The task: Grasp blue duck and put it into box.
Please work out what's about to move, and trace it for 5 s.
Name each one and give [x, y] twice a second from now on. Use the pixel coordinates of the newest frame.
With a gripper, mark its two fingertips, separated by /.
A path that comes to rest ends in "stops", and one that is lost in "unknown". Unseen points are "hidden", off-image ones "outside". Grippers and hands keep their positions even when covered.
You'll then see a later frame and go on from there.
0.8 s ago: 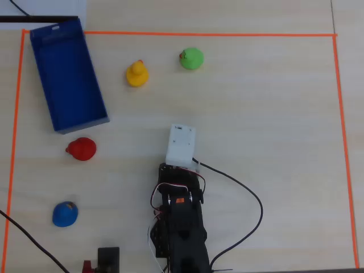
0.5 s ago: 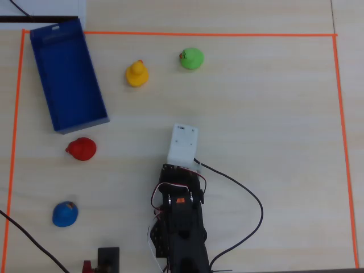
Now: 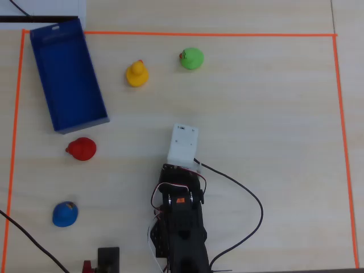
blue rubber duck: [65, 214] [65, 214] hidden hidden hidden hidden [39, 121] hidden [82, 102] stops
gripper: [177, 169]/[177, 169] [164, 170]/[146, 168] [103, 189]/[77, 197] [72, 207]/[46, 225] [75, 201]/[50, 218] [82, 201]/[67, 210] [55, 151]/[48, 151] [87, 92]/[79, 88] [93, 71]/[77, 64] [144, 126]/[144, 126] [171, 164]/[171, 164]

